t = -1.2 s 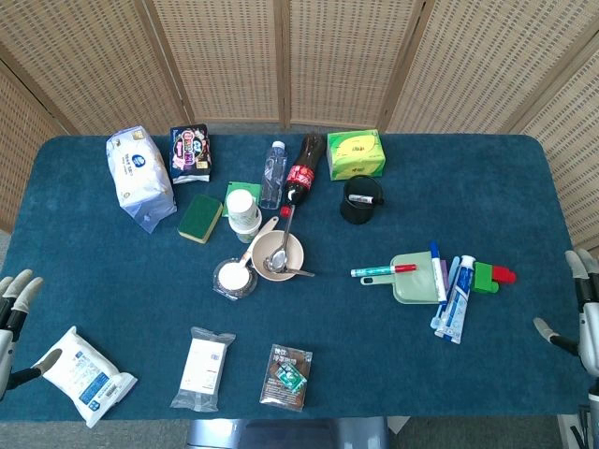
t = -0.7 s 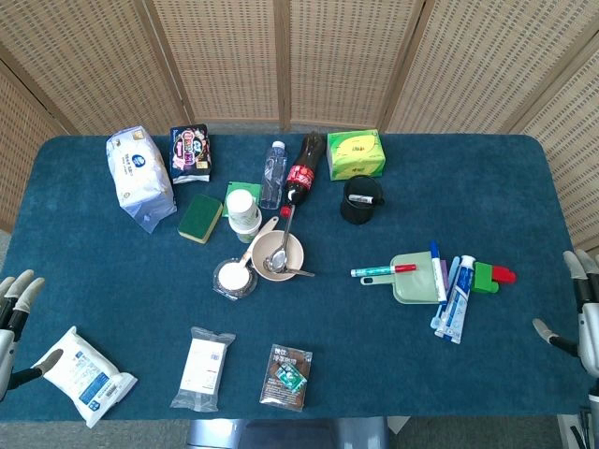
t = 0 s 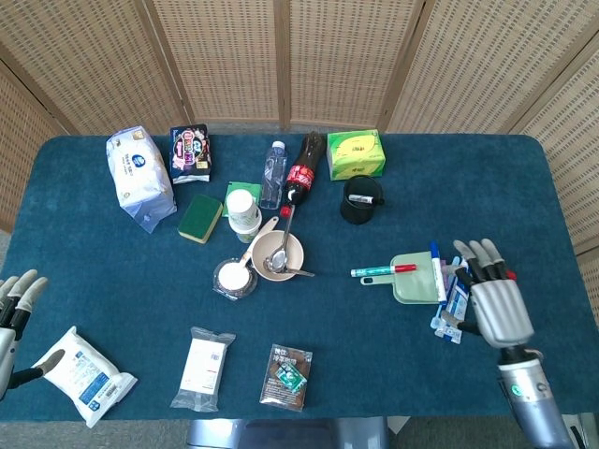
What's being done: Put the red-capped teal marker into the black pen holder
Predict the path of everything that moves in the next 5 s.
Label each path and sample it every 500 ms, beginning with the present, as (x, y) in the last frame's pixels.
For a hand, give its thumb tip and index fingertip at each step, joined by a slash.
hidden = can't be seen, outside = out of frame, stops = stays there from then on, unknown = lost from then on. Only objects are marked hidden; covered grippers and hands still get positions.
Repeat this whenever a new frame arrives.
red-capped teal marker: (384, 270) (384, 270) (384, 270) (384, 270) (384, 270) (384, 270) (384, 271) (384, 271) (384, 264) (393, 234) (405, 201)
left robot hand: (63, 352)/(46, 279) (61, 350)/(43, 278) (60, 349)/(41, 277) (58, 349)/(39, 276) (56, 348)/(36, 275) (56, 348)/(35, 275) (55, 348)/(35, 275) (57, 348)/(37, 275) (58, 349)/(40, 276) (56, 349)/(36, 276) (53, 349)/(31, 276)
right robot hand: (443, 314)/(446, 268) (403, 297)/(401, 261) (380, 286)/(376, 256) (377, 282)/(374, 254) (376, 279)/(372, 255) (380, 278)/(377, 257) (385, 278)/(382, 260) (386, 276)/(384, 263) (387, 270)/(384, 257) (394, 241)/(390, 227) (402, 207)/(397, 193)

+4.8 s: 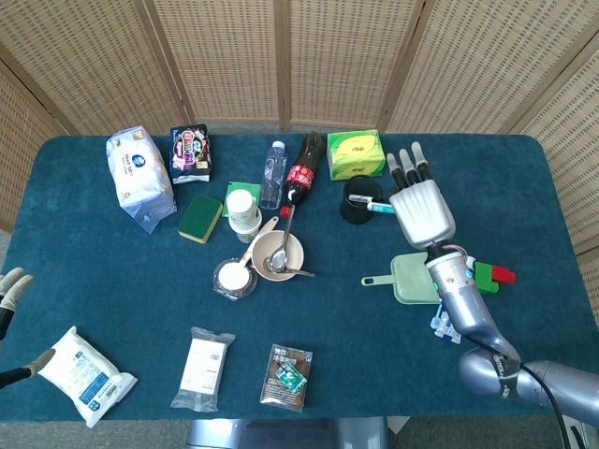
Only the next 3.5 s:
red-capped teal marker: (402, 210) (410, 189) (389, 193) (365, 195) (358, 199) hidden (353, 196) (354, 195)
left robot hand: (53, 350)/(32, 276) (51, 349)/(30, 275) (49, 348)/(25, 274) (45, 347)/(20, 273) (41, 346)/(15, 271) (40, 346)/(13, 271) (42, 349)/(14, 273) (45, 350)/(21, 275)
right robot hand: (401, 216)/(395, 201) (404, 195)/(400, 181) (386, 199)/(381, 186) (367, 200)/(364, 188) (362, 203)/(361, 188) (359, 206)/(357, 179) (395, 212)/(384, 151) (442, 224)/(437, 152)

